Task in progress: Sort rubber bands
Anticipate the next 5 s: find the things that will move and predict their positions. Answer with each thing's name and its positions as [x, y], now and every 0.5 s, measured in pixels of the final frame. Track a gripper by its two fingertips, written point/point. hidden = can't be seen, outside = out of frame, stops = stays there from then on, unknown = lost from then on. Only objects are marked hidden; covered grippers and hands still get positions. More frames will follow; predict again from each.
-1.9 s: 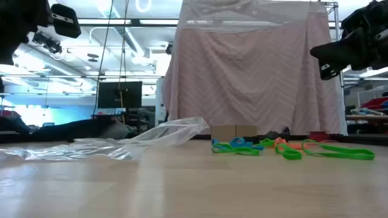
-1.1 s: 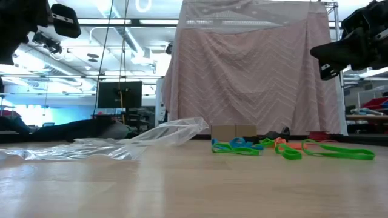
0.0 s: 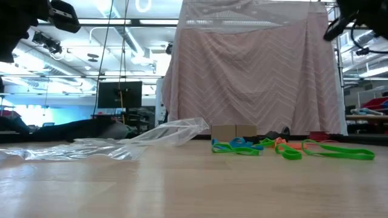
robot's left gripper: outside outside [97, 21]/[95, 18] [76, 87]/[74, 85] [70, 111]/[69, 111] [36, 130]/[34, 130] [18, 130]/[16, 131] [25, 130]/[23, 131] [47, 121]/[46, 121] [59, 117]/[58, 117] [73, 85]/[73, 84]
robot's right gripper: outside outside [205, 9]/[202, 14] [195, 50]/[193, 52] [199, 58]/[196, 60] [199, 57]/[196, 60] [199, 57]/[196, 60] [189, 53]/[190, 57] [128, 86]/[133, 82] [17, 85]/[40, 78] outside

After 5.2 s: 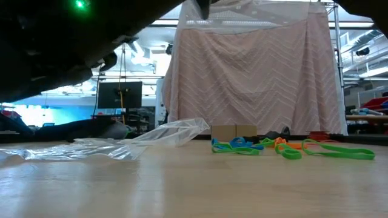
clear plastic zip bag: [65, 153] [74, 152] [118, 149] [148, 148] [149, 148] [150, 148] [153, 148] [153, 133] [148, 108] [144, 84] [150, 37]
robot's left gripper: [74, 76]/[74, 76] [74, 76]/[74, 76] [74, 77]/[74, 76] [79, 63]/[79, 63] outside outside outside outside outside outside outside
robot's right gripper: outside/[7, 95] [42, 156]/[63, 141] [116, 159]/[123, 152] [149, 120]/[153, 114] [116, 102]/[124, 94] [118, 140]/[127, 125] [123, 155]/[133, 140] [137, 148]/[138, 148] [97, 80]/[97, 80] [122, 29]/[122, 29] outside

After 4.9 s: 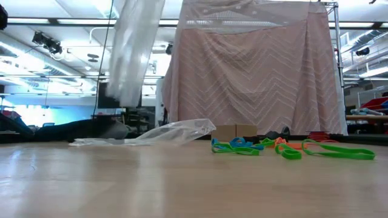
clear plastic zip bag: [136, 45] [209, 7] [194, 5] [207, 85] [217, 149] stops
robot's right gripper: outside outside outside outside outside [163, 84]/[178, 84] [156, 98]/[169, 97] outside outside [191, 59]/[196, 70] [170, 109]/[183, 105]

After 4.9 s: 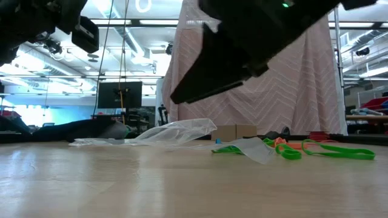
clear plastic zip bag: [217, 149] [217, 149] [217, 149] [213, 144] [177, 108] [144, 76] [161, 116] [165, 153] stops
robot's left gripper: outside outside outside outside outside outside [100, 25]/[92, 17] [102, 45]/[94, 39] [103, 47]/[97, 41] [96, 103]/[93, 96] [101, 119]/[99, 113]
robot's right gripper: [175, 101]/[186, 100] [173, 137]/[187, 128] [177, 158]/[190, 145] [198, 153]/[199, 152] [150, 77]/[150, 77] outside outside [117, 37]/[128, 43] [119, 84]/[136, 89] [128, 96]/[143, 99] [130, 98]/[145, 100]

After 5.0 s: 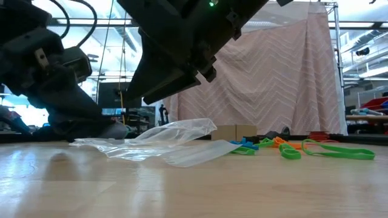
clear plastic zip bag: [165, 153] [165, 153] [165, 153] [169, 152] [172, 151] [174, 150] [176, 149] [178, 148] [185, 147] [193, 146] [201, 145]
robot's left gripper: [101, 119]/[99, 113] [104, 134]/[101, 128] [81, 161]/[72, 162] [102, 154]/[95, 158] [108, 146]/[102, 151] [115, 135]/[110, 139] [122, 127]/[117, 131] [121, 123]/[115, 129] [134, 130]/[129, 136] [135, 136]/[134, 136] [157, 116]/[157, 116]
robot's right gripper: [130, 98]/[145, 100] [135, 87]/[149, 91] [137, 89]/[151, 93] [135, 84]/[150, 90] [133, 82]/[149, 89] [131, 79]/[148, 87] [130, 78]/[147, 86] [129, 77]/[146, 86] [122, 68]/[141, 79] [124, 64]/[142, 76] [161, 84]/[173, 87]

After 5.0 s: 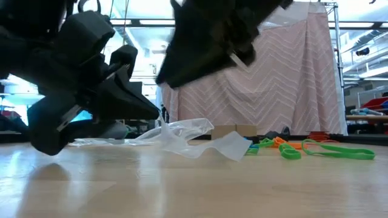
clear plastic zip bag: [201, 145] [199, 147] [192, 149] stops
robot's left gripper: [157, 116]/[157, 116] [165, 112]/[165, 112] [151, 132]/[149, 134] [130, 113]/[129, 111] [122, 134]/[124, 117] [128, 143]/[133, 125] [121, 152]/[127, 135] [114, 157]/[120, 138] [107, 166]/[114, 151] [120, 166]/[129, 150] [132, 153]/[132, 152]
robot's right gripper: [161, 84]/[173, 87] [171, 112]/[183, 112] [177, 119]/[189, 118] [188, 123]/[199, 122] [194, 119]/[207, 121] [193, 118]/[206, 120] [189, 108]/[202, 113] [187, 105]/[200, 111] [185, 103]/[199, 109] [181, 98]/[195, 105] [180, 96]/[192, 103]

